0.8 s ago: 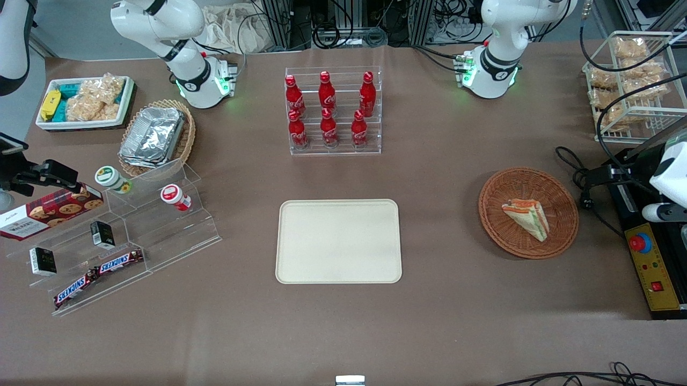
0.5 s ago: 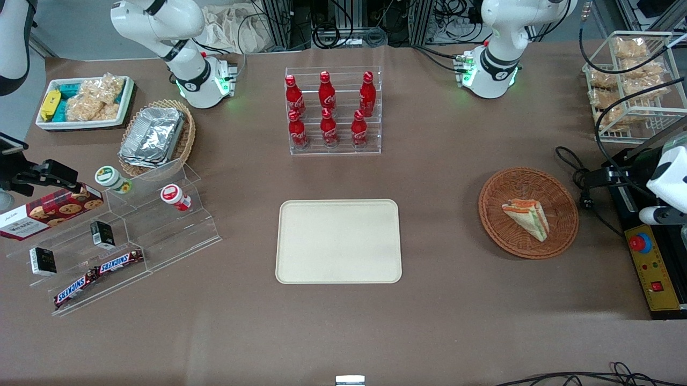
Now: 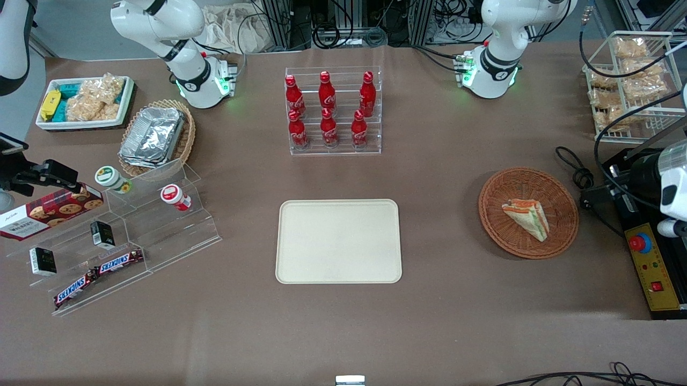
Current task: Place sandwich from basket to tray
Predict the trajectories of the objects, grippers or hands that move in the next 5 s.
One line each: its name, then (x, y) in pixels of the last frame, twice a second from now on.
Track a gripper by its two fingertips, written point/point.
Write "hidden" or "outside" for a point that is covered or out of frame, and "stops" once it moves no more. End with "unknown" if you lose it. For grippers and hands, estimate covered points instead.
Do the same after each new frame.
wrapped triangular sandwich: (528, 218) (528, 218) (528, 218) (528, 218) (527, 218) (531, 219) (535, 221) (497, 226) (431, 234) (389, 241) (387, 245)
gripper: (587, 202)/(621, 185) (566, 229)/(579, 199) (545, 230)/(550, 200) (535, 222)/(540, 194) (536, 224)/(540, 201) (538, 221)/(540, 213) (556, 221)/(558, 217) (499, 222)/(504, 219) (415, 225)/(420, 224) (390, 238)/(395, 237) (386, 248)/(390, 247)

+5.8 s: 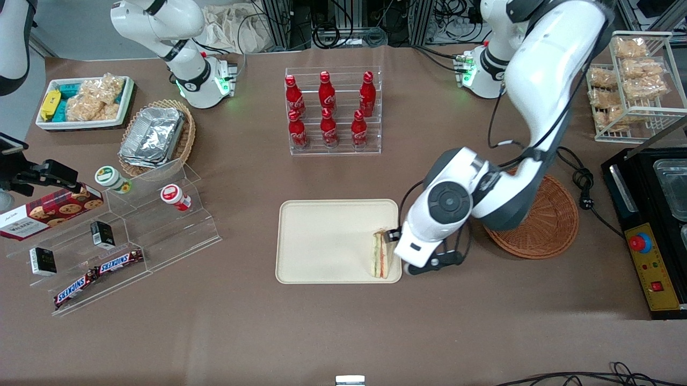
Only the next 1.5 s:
gripper: (396, 244)/(428, 235) (444, 221)/(478, 214) (499, 180)/(537, 177) (537, 177)/(577, 174)

